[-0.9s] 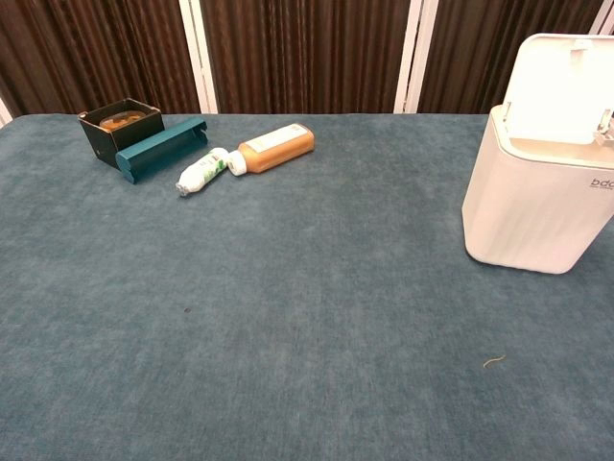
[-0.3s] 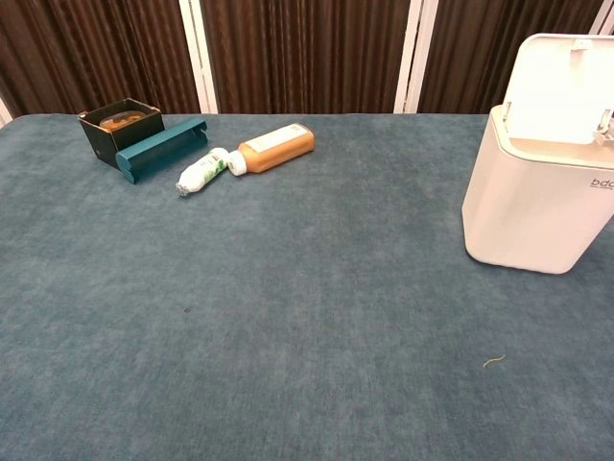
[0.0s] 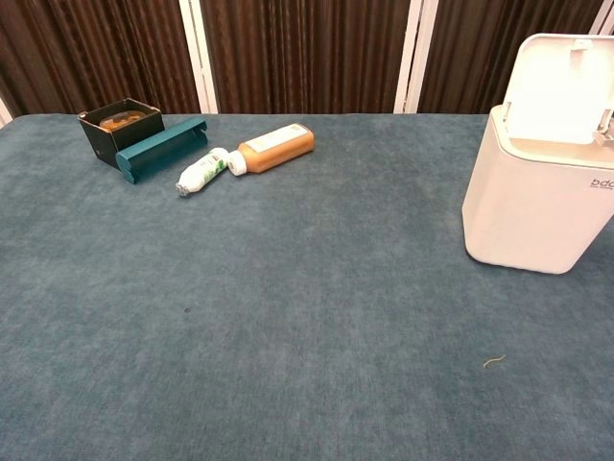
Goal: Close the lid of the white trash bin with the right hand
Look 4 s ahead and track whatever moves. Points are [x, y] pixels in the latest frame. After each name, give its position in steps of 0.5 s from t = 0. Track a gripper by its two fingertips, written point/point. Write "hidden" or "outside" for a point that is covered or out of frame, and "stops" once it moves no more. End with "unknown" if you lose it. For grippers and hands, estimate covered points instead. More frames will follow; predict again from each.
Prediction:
white trash bin lid: [563, 87] [563, 87] [564, 87] [568, 97] [564, 127] [566, 133] stops
right gripper: outside [599, 29]/[593, 2] [591, 58]/[572, 24] [608, 71]/[593, 59] [612, 131]/[605, 123] [612, 149]/[611, 137] outside outside outside

